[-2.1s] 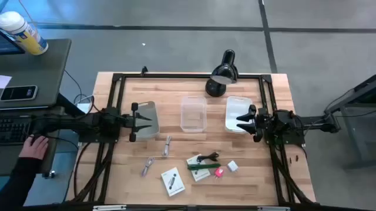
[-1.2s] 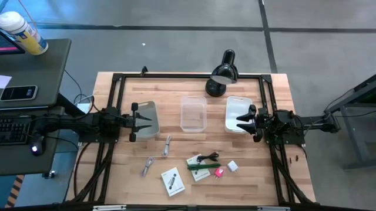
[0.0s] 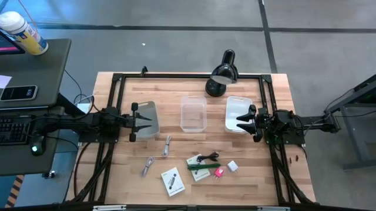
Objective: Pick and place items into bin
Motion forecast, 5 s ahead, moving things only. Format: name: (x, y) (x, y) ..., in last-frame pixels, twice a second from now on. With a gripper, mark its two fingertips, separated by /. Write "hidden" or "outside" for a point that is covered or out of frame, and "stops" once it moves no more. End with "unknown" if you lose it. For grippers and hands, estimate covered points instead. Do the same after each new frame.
robot's left gripper: (152, 121)/(152, 126) (152, 121)/(152, 126) (152, 123)/(151, 127) (150, 119)/(149, 123) (150, 118)/(148, 122) (146, 124)/(144, 127) (145, 126)/(143, 129) (145, 131)/(142, 135) (148, 132)/(146, 136) (148, 129)/(146, 132) (153, 134)/(151, 138)
robot's right gripper: (237, 124)/(236, 118) (237, 124)/(236, 118) (237, 124)/(236, 118) (240, 116)/(238, 114) (241, 108)/(240, 107) (247, 110)/(242, 109) (228, 130)/(226, 127) (228, 148)/(228, 142) (228, 164)/(230, 157) (225, 162)/(227, 155) (225, 160)/(227, 153)

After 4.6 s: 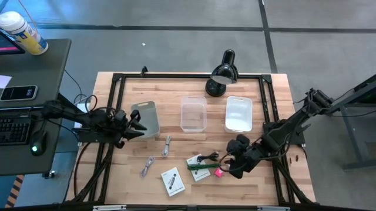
robot's left gripper: (147, 130)/(145, 134) (155, 137)/(153, 142) (154, 146)/(152, 150) (154, 144)/(152, 148) stops
robot's right gripper: (225, 161)/(227, 154) (226, 159)/(227, 151) (230, 164)/(232, 157) (230, 168)/(237, 162) (228, 170)/(236, 164) (229, 169)/(237, 163) (229, 169)/(237, 163) (230, 168)/(236, 163) (231, 168)/(236, 164) (232, 169)/(237, 165) (226, 166)/(231, 161)

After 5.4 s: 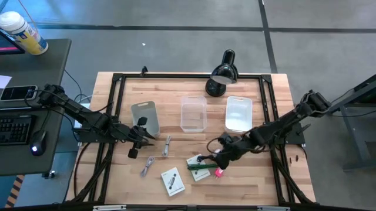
white charger plug: (219, 153) (209, 147) (215, 134) (229, 121) hidden hidden hidden hidden hidden hidden (239, 111)
robot's left gripper: (156, 140)/(155, 145) (159, 140)/(158, 144) (159, 140)/(158, 144) (160, 138)/(159, 142) (160, 134)/(160, 138) stops
robot's right gripper: (215, 158)/(219, 154) (206, 152)/(209, 147) (211, 137)/(214, 133) (232, 118)/(237, 115) (237, 112)/(243, 108) (237, 113)/(243, 109) (236, 114)/(242, 110) (236, 115)/(243, 109) (231, 119)/(237, 113) (226, 138)/(230, 130) (220, 156)/(221, 147)

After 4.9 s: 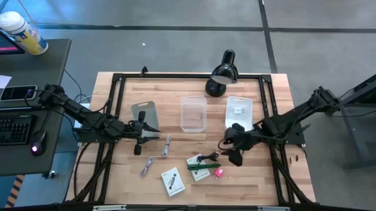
robot's left gripper: (160, 133)/(160, 137) (160, 133)/(159, 137) (157, 147)/(155, 152) (146, 162)/(143, 166) (151, 156)/(148, 159) (137, 170)/(136, 172) (139, 167)/(139, 169) (143, 163)/(145, 171) (146, 161)/(150, 172) (143, 160)/(146, 170) (138, 158)/(141, 168)
robot's right gripper: (222, 153)/(223, 145) (216, 168)/(216, 159) (215, 172)/(215, 162) (221, 176)/(219, 166) (223, 176)/(220, 167) (220, 173)/(217, 164) (222, 172)/(220, 163) (225, 172)/(224, 164) (227, 173)/(224, 164) (222, 176)/(218, 168) (220, 178)/(217, 170)

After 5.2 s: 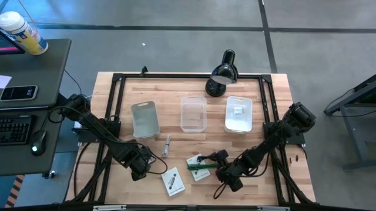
pink charger plug: hidden hidden hidden hidden hidden hidden (225, 154) hidden hidden hidden (237, 125)
robot's left gripper: (137, 157)/(140, 167) (137, 156)/(140, 167) (137, 155)/(139, 166) (138, 154)/(140, 165) (139, 154)/(141, 164) (141, 151)/(143, 162) (143, 149)/(145, 160) stops
robot's right gripper: (221, 178)/(217, 171) (221, 178)/(218, 172) (221, 179)/(219, 172) (221, 179)/(220, 173) (222, 180)/(221, 173) (222, 176)/(221, 170) (228, 149)/(230, 143) (237, 126)/(241, 121) (238, 117)/(242, 113) (239, 115)/(243, 111) (238, 115)/(243, 109)

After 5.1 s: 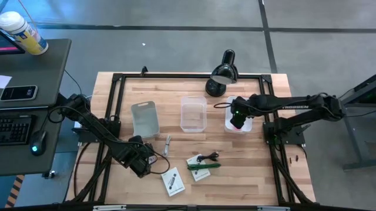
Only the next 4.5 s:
lavender coiled cable: (148, 165) hidden hidden hidden (147, 165) (147, 165) hidden (149, 165) (150, 163) (158, 152)
robot's left gripper: (145, 151)/(148, 162) (148, 160)/(150, 171) (152, 168)/(152, 180) (143, 170)/(142, 182) (141, 167)/(146, 176) (143, 166)/(149, 174) (145, 165)/(147, 170) (148, 166)/(148, 167) (149, 167)/(150, 168) (158, 154)/(158, 155)
robot's right gripper: (237, 115)/(242, 109) (230, 117)/(233, 110) (228, 136)/(227, 128) (217, 154)/(215, 145) (209, 148)/(209, 140) (211, 151)/(211, 143) (212, 150)/(212, 143) (212, 148)/(212, 141) stops

